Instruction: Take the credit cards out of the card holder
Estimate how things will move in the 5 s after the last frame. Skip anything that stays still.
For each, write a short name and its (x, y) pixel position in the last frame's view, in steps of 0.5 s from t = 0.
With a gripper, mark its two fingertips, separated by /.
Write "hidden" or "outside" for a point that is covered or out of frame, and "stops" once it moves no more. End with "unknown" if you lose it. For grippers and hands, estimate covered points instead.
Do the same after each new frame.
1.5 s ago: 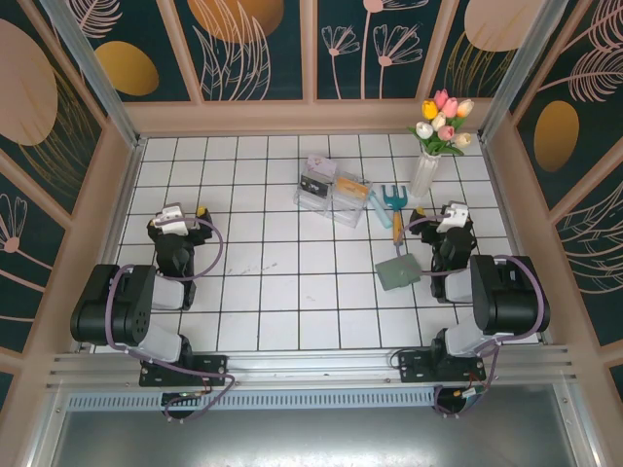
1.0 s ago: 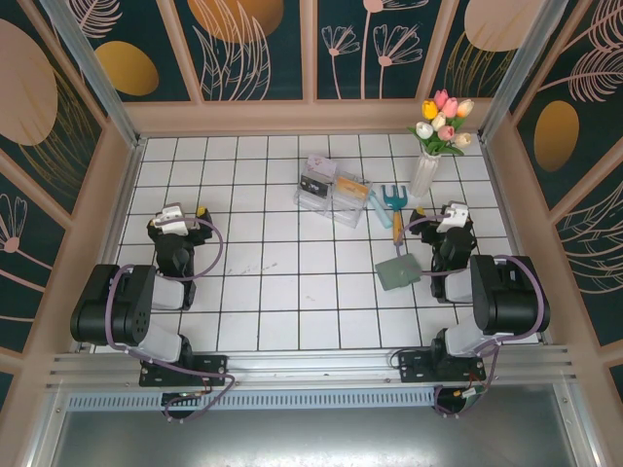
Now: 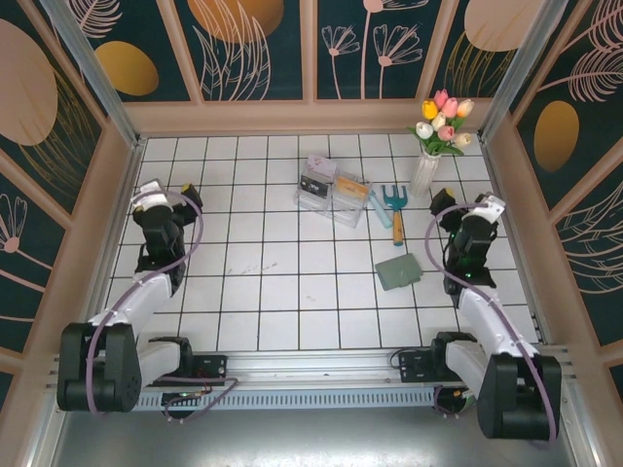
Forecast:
green card holder: (398, 271) (398, 271) (398, 271) (386, 270) (355, 268) (325, 265) (311, 264) stops
robot's left gripper: (150, 199)/(183, 184) (174, 207)/(203, 193) (185, 204)/(213, 191) (188, 209)/(215, 195) (188, 209)/(216, 195) (207, 214)/(234, 204) (255, 244)/(273, 238) (288, 261)/(301, 257) (299, 264)/(306, 262) (303, 266)/(305, 265) (298, 260)/(299, 259)
robot's right gripper: (448, 190)/(480, 206) (425, 222)/(448, 246) (406, 256)/(422, 275) (405, 265)/(417, 278) (384, 263)/(394, 271) (317, 255)/(328, 257) (321, 253)/(335, 258) (313, 255)/(324, 260) (314, 256)/(323, 261) (313, 252)/(322, 256) (315, 238)/(328, 241)

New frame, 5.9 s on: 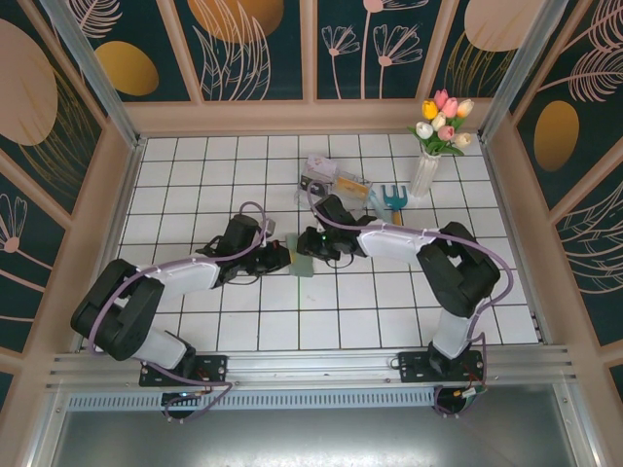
robot's left gripper: (293, 257)/(293, 257) (290, 256)/(290, 256) (291, 255)/(292, 255) (276, 255)/(291, 250) (249, 238)/(274, 223) (247, 242)/(270, 225) (257, 247)/(277, 235) (263, 250)/(280, 240) (272, 255)/(285, 247) stops
robot's right gripper: (298, 249)/(305, 250) (316, 255)/(323, 256) (311, 251)/(320, 253) (315, 249)/(316, 249) (304, 237)/(305, 237) (299, 235)/(299, 235) (306, 235)/(306, 235) (323, 249)/(324, 249) (328, 258)/(329, 259) stops

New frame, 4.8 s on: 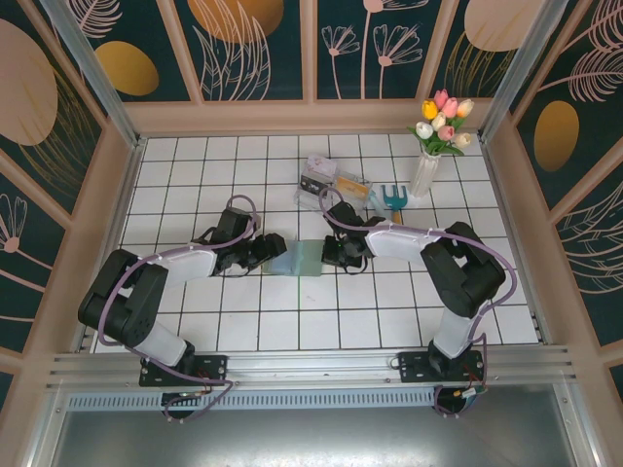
robot's left gripper: (271, 255)/(286, 246) (279, 257)/(292, 250) (293, 257)/(305, 251) (303, 257)/(314, 251) (303, 257)/(309, 254) (295, 247)/(300, 245) (274, 252)/(282, 249) (270, 254)/(277, 251) (271, 254)/(277, 251) stops
robot's right gripper: (328, 259)/(329, 259) (328, 259)/(329, 259) (327, 258)/(329, 259) (337, 240)/(345, 242) (324, 232)/(328, 233) (308, 241)/(311, 242) (310, 249)/(313, 250) (307, 240)/(313, 241) (294, 241)/(300, 241) (305, 249)/(311, 250) (306, 252)/(312, 254)

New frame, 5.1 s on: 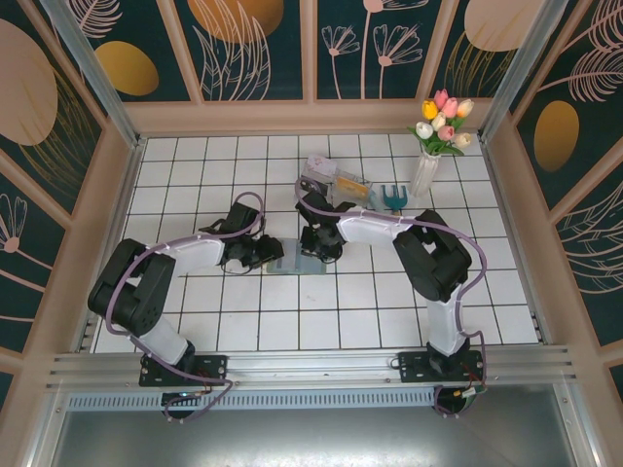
robot's left gripper: (274, 256)/(282, 252) (281, 257)/(288, 254) (287, 254)/(293, 251) (310, 253)/(319, 249) (283, 229)/(291, 226) (272, 247)/(277, 244) (274, 253)/(277, 251) stops
robot's right gripper: (306, 252)/(311, 253) (305, 252)/(310, 253) (307, 251)/(312, 253) (323, 229)/(331, 233) (312, 234)/(319, 238) (295, 242)/(299, 244) (293, 248)/(296, 250) (292, 250)/(296, 251) (294, 251)/(295, 251) (298, 251)/(300, 251) (297, 252)/(304, 255)

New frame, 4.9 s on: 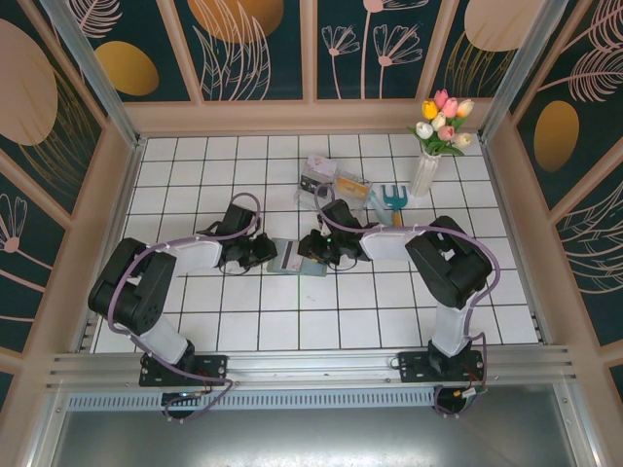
pale pink credit card with black stripe: (292, 256) (292, 256) (292, 255) (306, 235) (319, 216) (312, 199) (306, 195) (302, 183) (300, 185) (310, 178) (320, 171)
robot's left gripper: (273, 253)/(276, 251) (281, 248)/(283, 247) (279, 254)/(282, 253) (279, 253)/(283, 252) (278, 214)/(292, 207) (297, 196)/(305, 190) (303, 182)/(303, 182) (296, 171)/(296, 171) (292, 174)/(292, 174) (260, 207)/(278, 189) (248, 232)/(271, 216)
robot's right gripper: (298, 252)/(304, 254) (295, 252)/(301, 255) (297, 252)/(299, 253) (318, 252)/(319, 252) (324, 215)/(325, 215) (318, 197)/(318, 197) (315, 193)/(316, 193) (306, 194)/(306, 196) (307, 191)/(307, 192) (323, 182)/(324, 182) (327, 176)/(328, 175)

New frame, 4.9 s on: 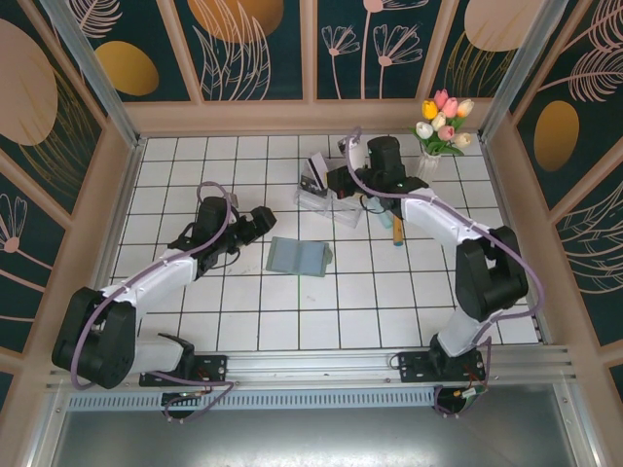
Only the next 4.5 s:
robot's left gripper: (250, 232)/(272, 215) (250, 236)/(274, 221) (257, 237)/(280, 223) (261, 241)/(284, 227) (262, 243)/(285, 228) (259, 240)/(282, 226) (253, 245)/(278, 233) (257, 250)/(281, 239) (263, 253)/(288, 242) (270, 255)/(294, 244)
robot's right gripper: (325, 175)/(325, 175) (329, 155)/(329, 155) (331, 160)/(332, 159) (330, 166)/(331, 165) (329, 162)/(332, 158) (330, 164)/(334, 159) (317, 209)/(329, 205) (309, 245)/(321, 248) (311, 265)/(319, 267) (317, 258)/(323, 260)

